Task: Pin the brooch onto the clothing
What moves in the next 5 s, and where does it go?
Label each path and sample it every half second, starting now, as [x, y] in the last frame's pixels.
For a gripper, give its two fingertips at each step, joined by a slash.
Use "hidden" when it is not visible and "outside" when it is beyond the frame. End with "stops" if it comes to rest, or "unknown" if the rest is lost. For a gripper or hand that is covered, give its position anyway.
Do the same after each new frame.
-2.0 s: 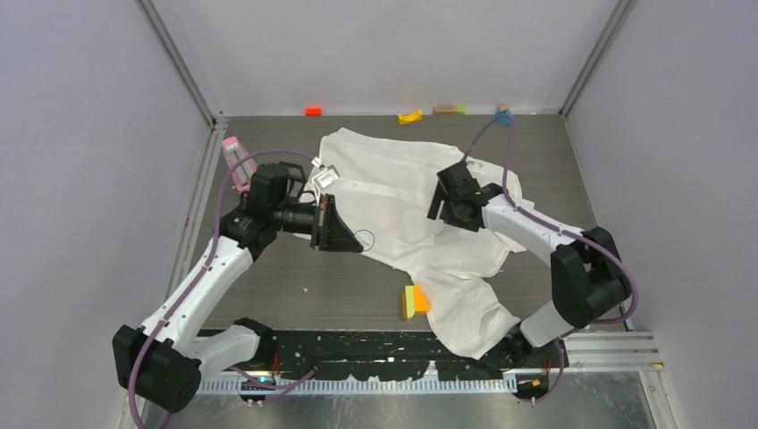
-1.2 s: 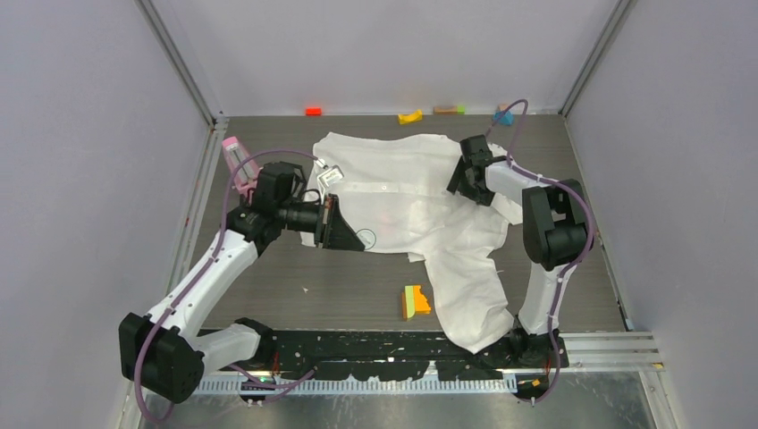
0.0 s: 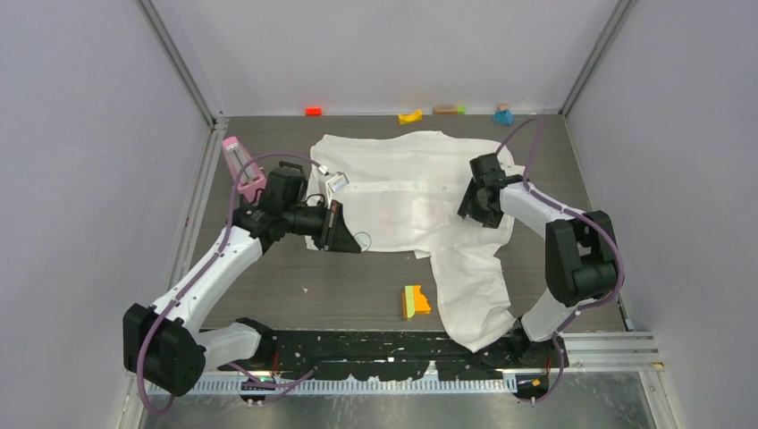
round white badge: [361, 242] [400, 234] [438, 226] [448, 227] [451, 231] [454, 233] stops
robot's left gripper: [360, 248]/[361, 248] [384, 256]/[385, 256] [441, 225]/[442, 226] [447, 232]/[448, 233] [446, 234]/[447, 234] [453, 235]/[454, 235] [459, 240]/[460, 241] [460, 240]/[461, 240] [459, 239]/[460, 239] [459, 236]/[460, 236] [454, 234]/[455, 235]
robot's right gripper: [465, 217]/[484, 224] [473, 222]/[473, 222] [476, 224]/[476, 224] [470, 222]/[470, 222] [462, 218]/[462, 218] [459, 220]/[459, 220] [460, 222]/[465, 225] [468, 221]/[482, 229] [467, 234]/[473, 238] [465, 237]/[465, 237] [467, 233]/[467, 233]

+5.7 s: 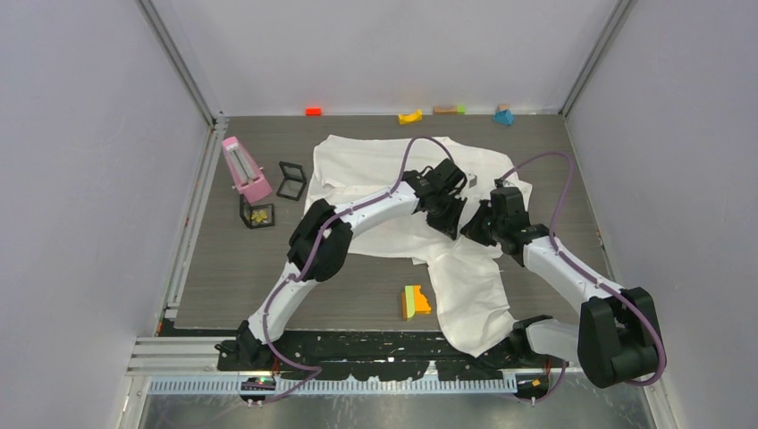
white shirt: [426, 223] [426, 223] [426, 223] [426, 223] [425, 224] [424, 226] [415, 237] [409, 249] [405, 252] stops
round white badge: [457, 236] [456, 237] [456, 239] [460, 238] [463, 234] [461, 231] [436, 245] [420, 255] [418, 258] [417, 259] [414, 264]
orange and green block stack: [416, 302] [416, 302] [416, 302] [416, 302] [416, 302] [416, 302] [412, 303] [401, 319] [397, 322] stops
robot's left gripper: [455, 237]/[456, 238] [455, 239]/[456, 240] [454, 243]/[455, 243] [460, 239]/[461, 239] [463, 237]/[463, 238] [460, 233]/[461, 234] [433, 251]/[434, 251] [416, 263]/[416, 263] [414, 266]/[414, 266] [413, 266]/[413, 267] [411, 272]/[411, 272]
robot's right gripper: [463, 231]/[463, 231] [458, 237]/[458, 237] [455, 240]/[456, 241] [460, 230]/[475, 235] [474, 237]/[484, 242] [472, 221]/[493, 231] [443, 234]/[460, 233] [432, 256]/[440, 252] [420, 269]/[424, 266] [418, 266]/[420, 264] [416, 267]/[417, 266]

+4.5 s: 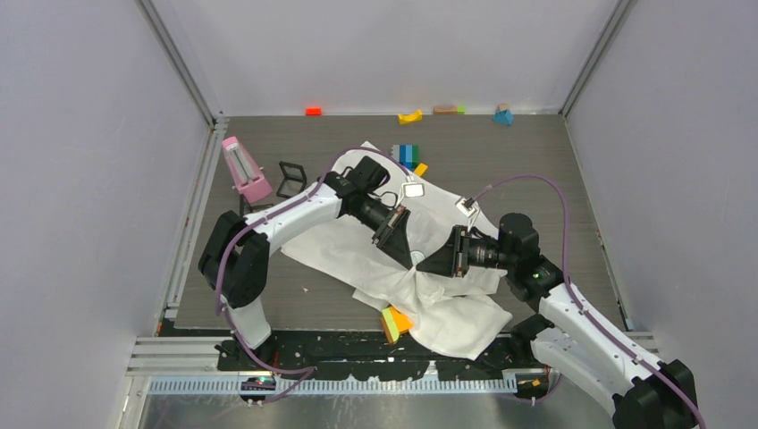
robot's left gripper: [413, 267]/[413, 267] [411, 272]/[411, 272] [409, 274]/[410, 274] [409, 274]/[409, 274] [410, 272]/[410, 272] [411, 270]/[411, 271] [413, 270]/[413, 270] [410, 272]/[410, 272] [381, 241]/[399, 255] [275, 205]/[310, 201] [262, 208]/[289, 204]
robot's right gripper: [417, 266]/[419, 264] [416, 267]/[417, 267] [413, 269]/[414, 269] [413, 269]/[413, 269] [415, 266]/[417, 266] [417, 265]/[418, 265] [419, 264]/[421, 264] [422, 259]/[430, 257] [439, 243]/[452, 243] [452, 242]/[467, 243] [453, 244]/[469, 245]

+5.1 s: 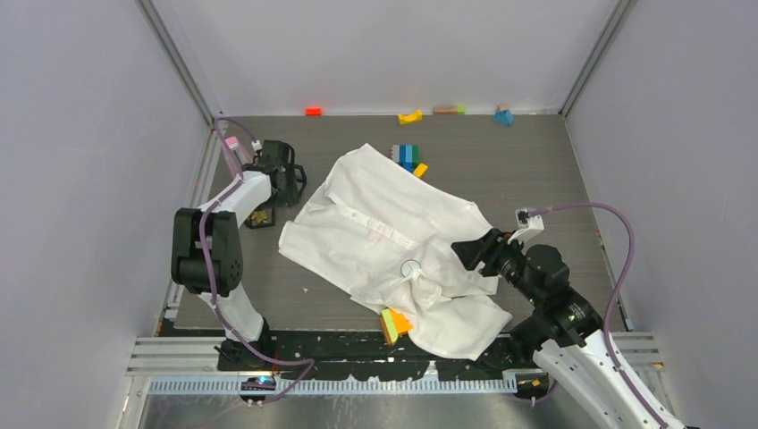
robot's left gripper: [262, 208]/[288, 204] [256, 207]/[277, 204] [257, 209]/[273, 206] [255, 216]/[272, 213] [254, 217]/[271, 214] [262, 216]/[272, 214] [255, 219]/[270, 215] [251, 219]/[266, 213] stops
robot's right gripper: [453, 244]/[469, 245] [453, 246]/[469, 246] [457, 245]/[474, 246] [460, 247]/[477, 248] [463, 248]/[480, 249] stops

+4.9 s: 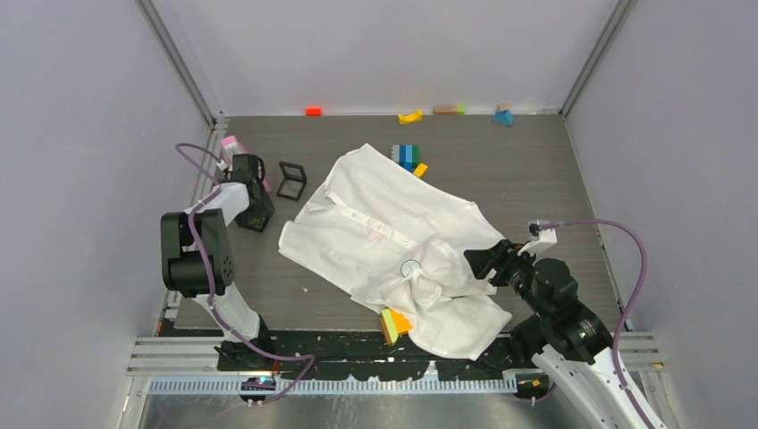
gold brooch: [253, 222] hidden hidden hidden hidden hidden hidden hidden hidden hidden [339, 249]
robot's left gripper: [248, 223]/[265, 215] [253, 219]/[263, 215] [248, 221]/[264, 214] [248, 219]/[263, 213] [249, 216]/[263, 210] [254, 214]/[261, 211] [252, 212]/[260, 209] [252, 213]/[260, 210] [254, 212]/[258, 210] [278, 211]/[283, 209] [338, 258]/[341, 257]
robot's right gripper: [466, 252]/[483, 253] [466, 251]/[484, 253] [467, 251]/[484, 252] [467, 252]/[484, 253] [467, 252]/[484, 253] [467, 252]/[484, 253] [467, 252]/[485, 254] [467, 252]/[485, 253] [467, 253]/[485, 254] [458, 253]/[475, 253] [417, 249]/[430, 240]

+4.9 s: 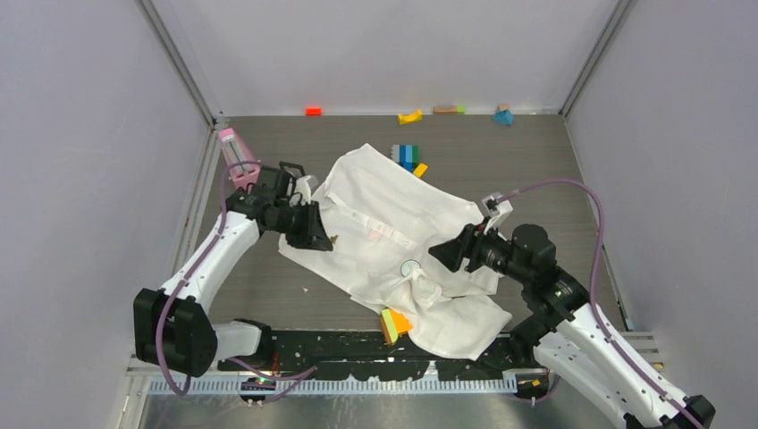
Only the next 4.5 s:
gold brooch: [333, 241] [359, 278] [366, 286] [368, 288] [372, 286] [373, 244] [368, 207] [365, 194] [372, 211] [385, 243]
robot's left gripper: [326, 247]/[331, 247] [356, 282]/[358, 281] [363, 289]/[365, 288] [364, 293]/[366, 291] [364, 293]/[366, 292] [354, 261]/[371, 263] [361, 209]/[371, 214] [366, 200]/[366, 200] [373, 217]/[373, 218] [382, 248]/[382, 249]
robot's right gripper: [430, 249]/[444, 244] [369, 268]/[378, 252] [370, 286]/[373, 273] [372, 286]/[374, 280] [372, 287]/[372, 287] [380, 246]/[380, 246] [377, 199]/[377, 199] [370, 194]/[370, 194] [388, 199]/[403, 194] [401, 224]/[410, 219]

